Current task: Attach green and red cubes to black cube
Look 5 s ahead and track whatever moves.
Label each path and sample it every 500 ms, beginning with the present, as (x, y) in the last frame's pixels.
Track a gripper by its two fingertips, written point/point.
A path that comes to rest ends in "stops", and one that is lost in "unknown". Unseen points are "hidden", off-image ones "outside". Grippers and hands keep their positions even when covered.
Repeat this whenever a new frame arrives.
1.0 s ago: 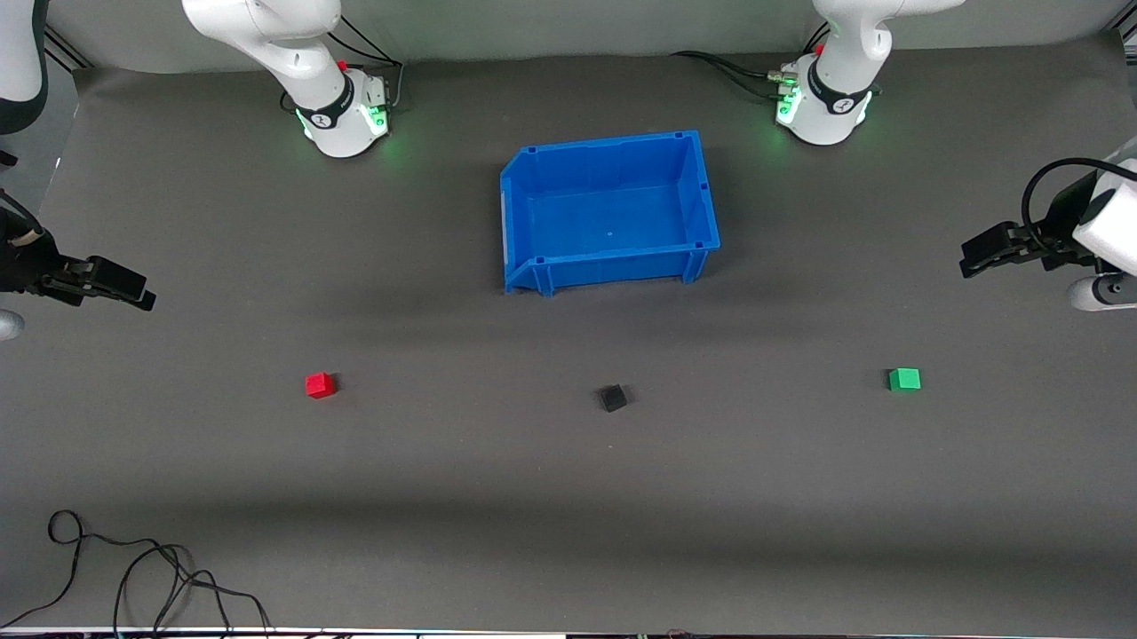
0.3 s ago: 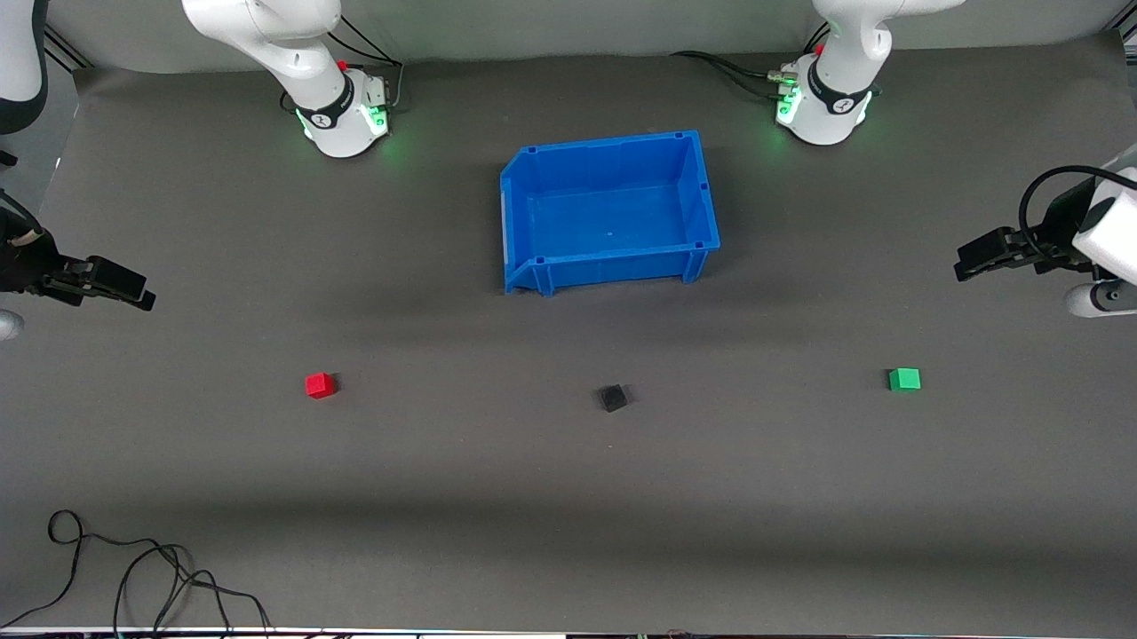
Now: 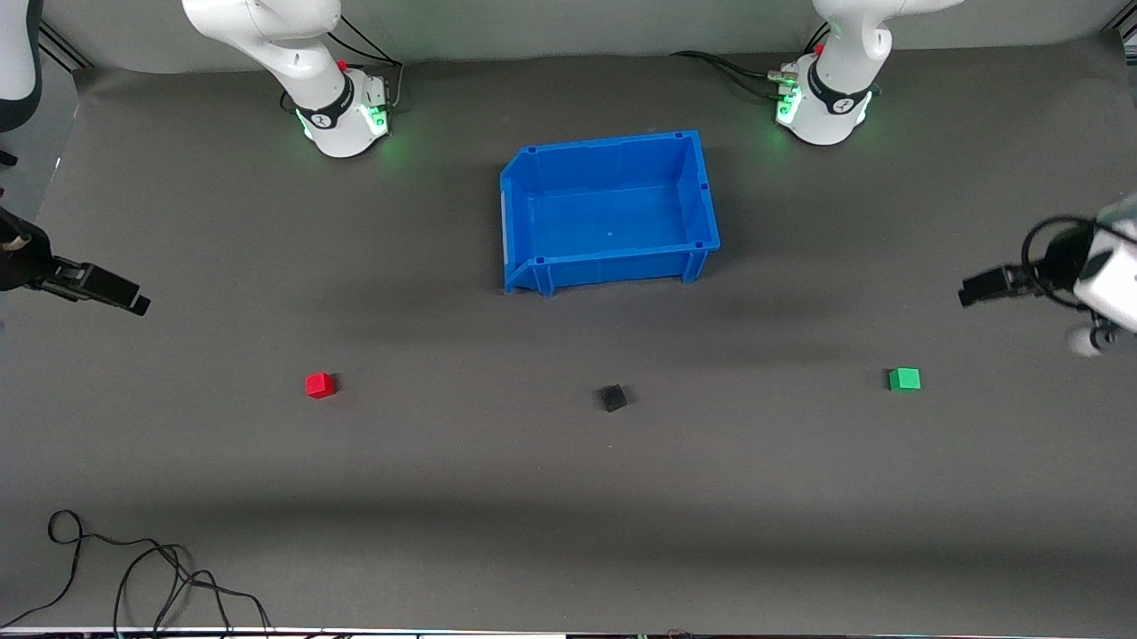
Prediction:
red cube: (320, 385) (320, 385) (320, 385) (320, 385) (320, 385) (320, 385) (320, 385) (321, 391) (352, 410) (447, 419) (515, 411)
green cube: (904, 380) (904, 380) (904, 380) (904, 380) (904, 380) (904, 381) (896, 392) (849, 405) (765, 401) (702, 398) (658, 395)
robot's left gripper: (964, 301)/(1031, 291) (927, 357)/(984, 347) (887, 389)/(935, 382) (896, 390)/(939, 385) (890, 388)/(928, 388) (895, 388)/(914, 388) (894, 402)/(913, 398) (850, 421)/(866, 409) (757, 420)/(767, 403) (702, 410)/(706, 392) (660, 405)/(660, 386)
robot's right gripper: (83, 295)/(143, 309) (125, 281)/(137, 335) (179, 296)/(181, 356) (246, 328)/(248, 381) (287, 338)/(294, 384) (303, 358)/(308, 401) (309, 364)/(313, 406) (316, 380)/(318, 398) (346, 403)/(348, 424) (453, 413)/(455, 434) (515, 404)/(520, 423)

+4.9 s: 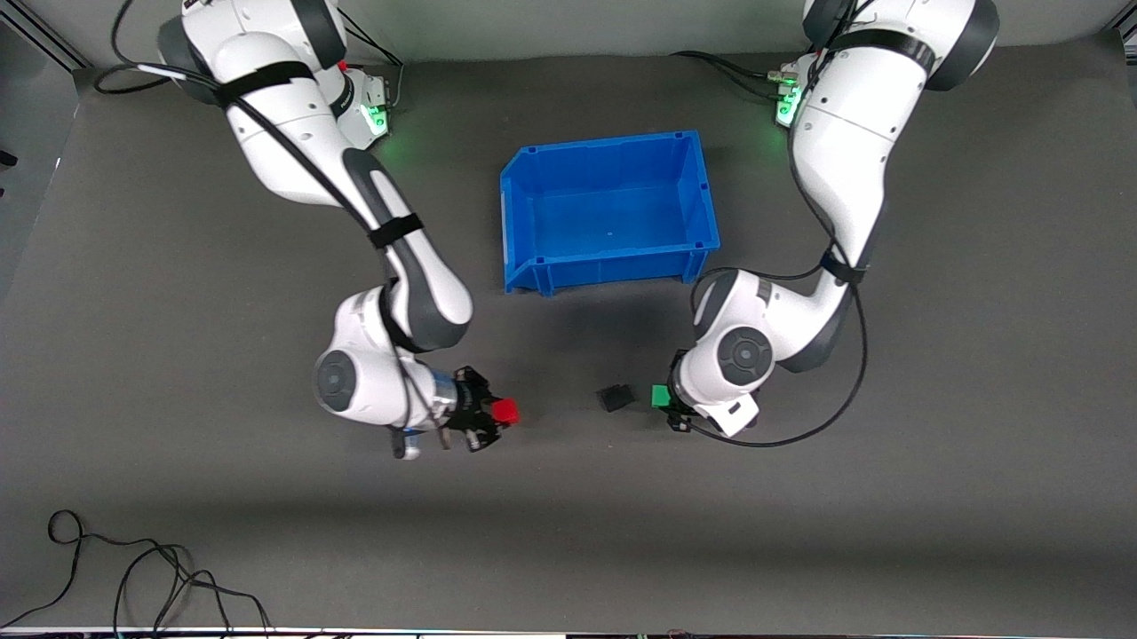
red cube: (504, 412) (552, 408) (573, 397) (584, 396) stops
green cube: (661, 396) (646, 392) (632, 394) stops
robot's left gripper: (667, 407)/(668, 389) (652, 404)/(652, 386) (640, 405)/(640, 387) (637, 404)/(636, 386) (636, 404)/(636, 386) (634, 419)/(634, 379) (718, 474)/(727, 423) (813, 441)/(851, 399) (903, 368)/(964, 352) (941, 346)/(1010, 340) (950, 341)/(1020, 340)
robot's right gripper: (502, 405)/(506, 425) (545, 404)/(553, 422) (565, 396)/(574, 413) (578, 394)/(585, 412) (582, 392)/(588, 410) (581, 390)/(588, 416) (543, 393)/(557, 440) (412, 380)/(439, 427) (283, 330)/(326, 367) (125, 310)/(180, 326) (80, 283)/(146, 284)

